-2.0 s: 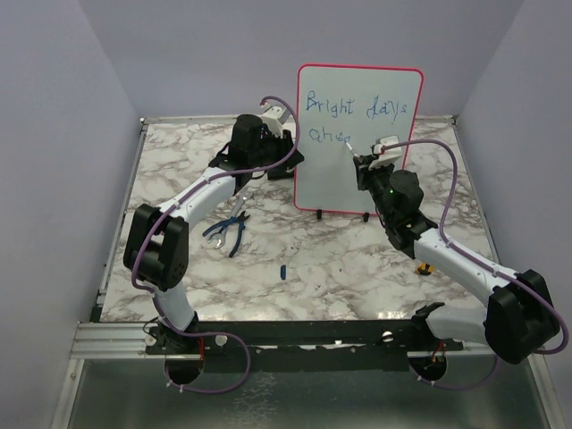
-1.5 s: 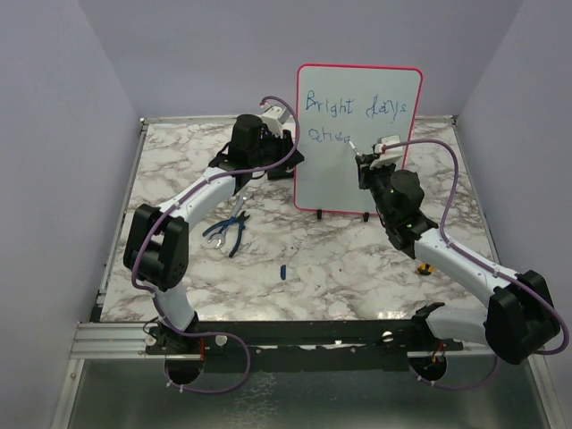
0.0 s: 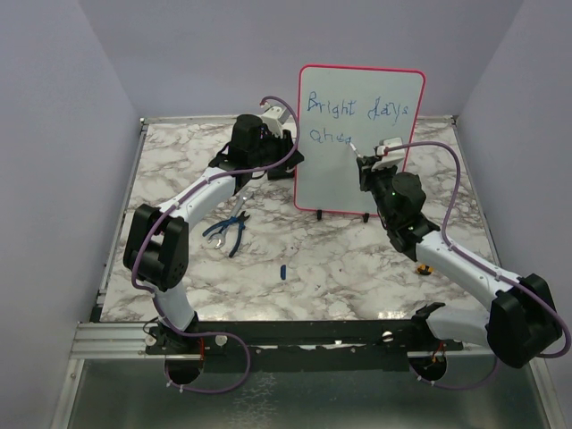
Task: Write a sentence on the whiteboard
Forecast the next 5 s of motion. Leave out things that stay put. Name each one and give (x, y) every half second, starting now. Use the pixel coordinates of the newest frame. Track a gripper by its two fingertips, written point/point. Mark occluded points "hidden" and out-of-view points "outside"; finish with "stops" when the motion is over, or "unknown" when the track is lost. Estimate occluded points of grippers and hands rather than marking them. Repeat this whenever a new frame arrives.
white marker pen: (360, 159) (361, 161) (363, 160) (368, 155) (373, 154) (385, 149) (374, 156) (371, 152) (368, 151) stops
robot's right gripper: (362, 156)/(363, 156) (363, 158)/(365, 158) (365, 158)/(366, 157) (369, 154)/(371, 153) (371, 155)/(372, 154) (385, 149)/(386, 149) (374, 154)/(375, 154) (372, 150)/(374, 150) stops

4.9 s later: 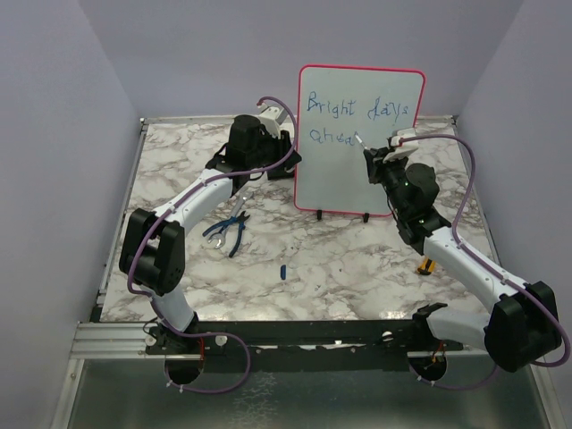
white marker pen: (366, 150) (367, 151) (367, 152) (369, 147) (370, 143) (369, 152) (373, 154) (377, 159) (377, 161) (376, 162) (386, 165)
robot's left gripper: (294, 155)/(301, 157) (294, 155)/(301, 157) (294, 155)/(301, 157) (294, 155)/(301, 157) (294, 155)/(301, 157) (294, 155)/(301, 157) (294, 155)/(301, 157) (294, 155)/(301, 157) (294, 155)/(301, 157) (294, 155)/(301, 157) (281, 145)/(301, 152)
robot's right gripper: (369, 149)/(370, 148) (368, 153)/(369, 153) (368, 153)/(370, 153) (372, 145)/(373, 145) (373, 142)/(374, 142) (372, 151)/(373, 151) (375, 152)/(376, 152) (380, 158)/(381, 158) (379, 160)/(380, 160) (378, 161)/(380, 161) (387, 166)/(388, 165)

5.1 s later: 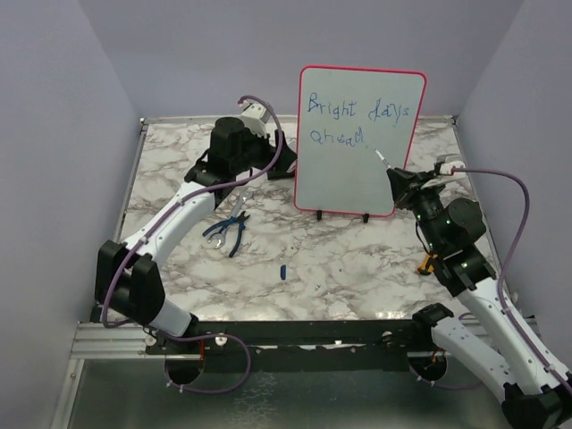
white marker pen: (389, 166) (376, 191) (368, 215) (365, 226) (365, 225) (365, 222) (366, 222) (366, 222) (366, 222) (364, 222) (353, 223)
blue marker cap: (283, 272) (283, 272) hidden hidden hidden hidden hidden hidden hidden hidden (300, 248)
robot's left gripper: (275, 148)/(297, 155) (269, 230)/(292, 237) (273, 267)/(293, 271) (275, 274)/(294, 276) (297, 273)/(313, 273) (301, 259)/(318, 263) (296, 254)/(306, 264) (293, 265)/(301, 274) (296, 270)/(302, 278) (300, 271)/(301, 273) (298, 246)/(299, 248)
robot's right gripper: (392, 167)/(393, 167) (378, 191)/(379, 191) (361, 221)/(362, 220) (361, 224)/(362, 224) (361, 222)/(362, 222) (367, 219)/(368, 219) (368, 220)/(369, 220) (368, 220)/(369, 220) (367, 221)/(368, 220) (368, 219)/(369, 219) (355, 223)/(356, 223)

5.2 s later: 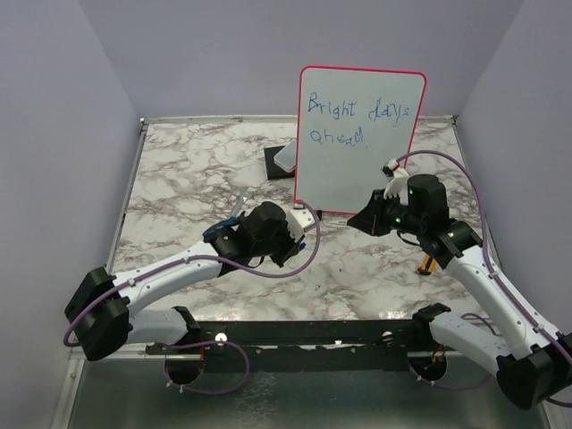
white marker pen: (349, 223) (336, 249) (337, 258) (338, 261) (337, 264) (337, 265) (335, 266) (333, 267) (332, 269) (328, 273) (322, 278)
blue marker cap: (300, 248) (304, 263) (308, 272) (309, 273) (309, 273) (310, 275) (310, 276) (309, 277) (312, 277) (309, 281) (304, 286)
robot's left gripper: (297, 250)/(298, 251) (301, 266)/(301, 267) (305, 275)/(306, 277) (305, 275)/(306, 277) (305, 275)/(306, 277) (306, 277)/(307, 279) (306, 277)/(307, 279) (307, 278)/(307, 280) (310, 278)/(310, 280) (308, 281)/(308, 283) (303, 287)/(304, 288)
robot's right gripper: (350, 221)/(351, 221) (341, 246)/(341, 245) (342, 253)/(343, 253) (343, 257)/(343, 256) (343, 258)/(343, 258) (342, 258)/(342, 258) (341, 260)/(341, 260) (339, 262)/(339, 261) (335, 265)/(336, 264) (331, 268)/(331, 268) (324, 274)/(324, 274)

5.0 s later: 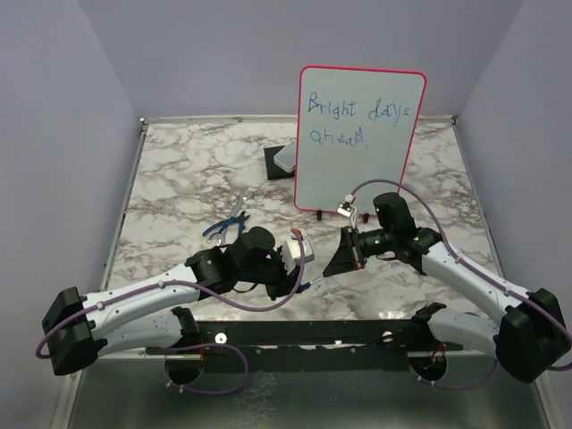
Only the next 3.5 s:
white marker pen: (322, 278) (316, 282) (317, 264) (315, 243) (298, 230) (291, 242) stops
blue marker cap: (304, 287) (299, 291) (300, 266) (298, 240) (281, 223) (273, 233) stops
robot's left gripper: (303, 287)/(304, 288) (298, 290)/(298, 292) (299, 245)/(313, 270) (237, 199)/(265, 208) (225, 195)/(253, 200) (220, 193)/(250, 198) (193, 191)/(225, 187) (167, 188)/(202, 180)
robot's right gripper: (323, 274)/(323, 274) (316, 278)/(317, 278) (322, 254)/(323, 253) (316, 241)/(317, 241) (295, 225)/(296, 225) (296, 222)/(306, 224) (335, 203)/(360, 204) (410, 183)/(439, 191)

